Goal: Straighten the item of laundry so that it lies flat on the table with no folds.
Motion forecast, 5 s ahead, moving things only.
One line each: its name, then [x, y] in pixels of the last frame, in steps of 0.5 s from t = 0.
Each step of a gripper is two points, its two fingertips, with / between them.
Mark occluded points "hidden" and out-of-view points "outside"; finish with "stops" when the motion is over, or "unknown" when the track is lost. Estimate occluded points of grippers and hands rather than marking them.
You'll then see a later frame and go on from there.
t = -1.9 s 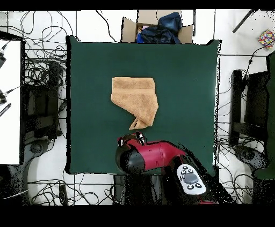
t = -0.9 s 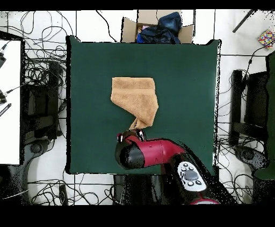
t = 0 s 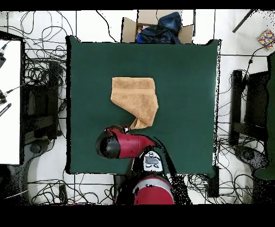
gripper: [116, 128]/[124, 127] [120, 120]/[128, 120] [127, 117]/[134, 119] [137, 116]/[145, 118] [149, 114]/[156, 115] [152, 115]/[160, 116] [148, 119]/[156, 120] [141, 118]/[149, 120] [139, 115]/[147, 116] [141, 115]/[148, 116] [140, 117]/[148, 118]

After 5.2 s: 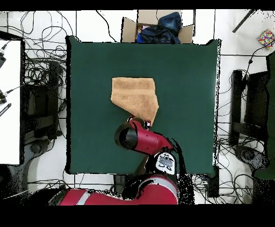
gripper: [139, 120]/[146, 121] [136, 125]/[144, 126] [135, 130]/[142, 131] [132, 130]/[139, 131] [127, 126]/[134, 127] [118, 122]/[125, 124] [116, 127]/[123, 128] [123, 129]/[130, 130] [131, 124]/[138, 126] [130, 123]/[137, 126] [129, 124]/[136, 126]

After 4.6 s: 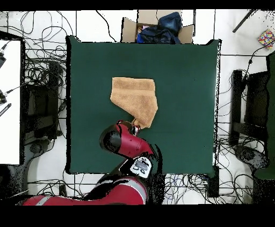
tan towel: [136, 100] [136, 100] [137, 100] [137, 100] [137, 100] [137, 100] [137, 100] [137, 103] [136, 110] [134, 121] [129, 133]
gripper: [129, 123]/[136, 125] [130, 124]/[137, 126] [134, 126]/[141, 127] [134, 124]/[141, 126] [137, 125]/[139, 125] [138, 125]/[138, 125] [137, 125]/[137, 125] [139, 128]/[139, 128] [138, 134]/[138, 134] [133, 144]/[133, 144] [126, 159]/[126, 159]

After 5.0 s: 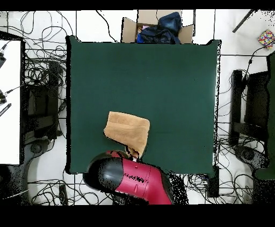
tan towel: [129, 133] [126, 138] [125, 141] [124, 138] [133, 129] [151, 126] [155, 121] [158, 115] [161, 111] [162, 113] [161, 116]
gripper: [127, 157]/[127, 157] [124, 161]/[124, 161] [121, 161]/[121, 161] [118, 161]/[118, 161] [130, 152]/[130, 152] [149, 147]/[149, 147] [156, 141]/[156, 141] [159, 135]/[159, 135] [169, 125]/[169, 125] [174, 123]/[174, 123] [171, 122]/[171, 122]

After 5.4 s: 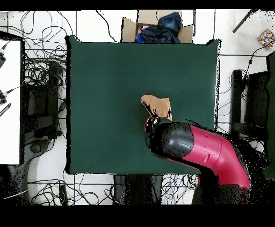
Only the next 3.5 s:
tan towel: [158, 118] [156, 120] [155, 121] [152, 122] [150, 123] [149, 124] [149, 125] [148, 127]
gripper: [163, 125]/[163, 125] [155, 125]/[155, 125] [153, 123]/[153, 123] [148, 125]/[148, 125] [143, 131]/[143, 131] [138, 137]/[138, 137] [133, 143]/[133, 143] [128, 154]/[128, 154]

